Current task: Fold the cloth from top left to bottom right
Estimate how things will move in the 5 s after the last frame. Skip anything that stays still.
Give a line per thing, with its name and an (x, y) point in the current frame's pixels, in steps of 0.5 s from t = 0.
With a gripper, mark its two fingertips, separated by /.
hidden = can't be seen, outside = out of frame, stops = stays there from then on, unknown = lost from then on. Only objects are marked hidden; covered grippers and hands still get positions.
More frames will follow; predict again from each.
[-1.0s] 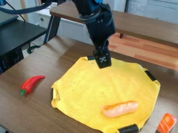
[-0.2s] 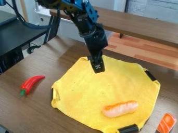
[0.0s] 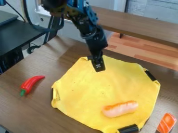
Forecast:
yellow cloth: (106, 92) (106, 92) (106, 92) (106, 92) (106, 92) (106, 92) (105, 91) (107, 93) (109, 97) (112, 101) (113, 105)
black robot gripper: (100, 71)/(97, 63) (103, 64)/(99, 58) (101, 57)/(98, 52) (96, 59)/(94, 53) (92, 62)/(92, 55) (92, 63)/(92, 58) (93, 62)/(92, 60) (98, 72)/(96, 69) (106, 87)/(104, 84) (112, 99)/(110, 97) outside

